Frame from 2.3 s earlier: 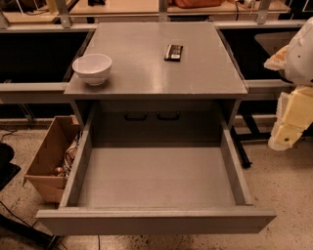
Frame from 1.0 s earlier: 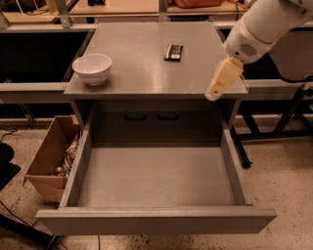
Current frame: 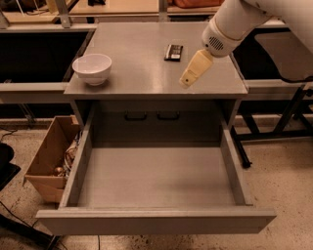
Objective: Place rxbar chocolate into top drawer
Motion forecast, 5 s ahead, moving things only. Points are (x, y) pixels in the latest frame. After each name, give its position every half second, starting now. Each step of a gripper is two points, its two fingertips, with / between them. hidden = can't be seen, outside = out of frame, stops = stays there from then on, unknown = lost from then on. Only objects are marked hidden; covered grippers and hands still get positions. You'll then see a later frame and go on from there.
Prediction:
robot gripper: (183, 84)/(207, 42) (181, 78)/(208, 41) (178, 69)/(205, 38) (174, 61)/(201, 35) (172, 60)/(199, 34) (168, 57)/(196, 34) (160, 51)/(192, 34) (156, 48)/(189, 36) (156, 52)/(190, 41) (156, 55)/(191, 47) (160, 56)/(189, 50)

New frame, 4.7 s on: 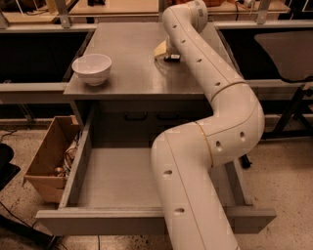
black rxbar chocolate bar: (174, 53) (175, 53) (177, 53) (179, 53) (189, 51) (202, 45) (212, 37) (213, 42) (213, 47) (215, 56) (218, 73)
robot gripper: (156, 56)/(191, 48) (162, 55)/(188, 50) (168, 55)/(185, 52) (169, 55)/(188, 53) (179, 53)/(198, 51) (192, 48)/(211, 45) (202, 39)/(222, 35) (205, 43)/(223, 39) (208, 47)/(225, 43) (212, 56)/(227, 51) (219, 75)/(230, 68)

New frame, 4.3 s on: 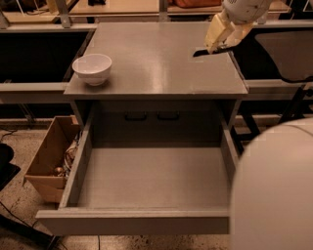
black rxbar chocolate bar: (213, 51) (217, 68) (221, 84) (218, 102) (201, 121) (182, 141) (171, 152) (168, 155) (170, 167) (172, 179) (172, 179)
robot gripper: (209, 50)/(225, 45) (217, 69)/(229, 62) (224, 87)/(233, 79) (223, 106)/(229, 97) (204, 125)/(210, 117) (185, 146)/(190, 138) (174, 156)/(179, 149) (170, 159)/(176, 152) (168, 160)/(177, 152) (165, 158)/(178, 149) (162, 151)/(176, 140)

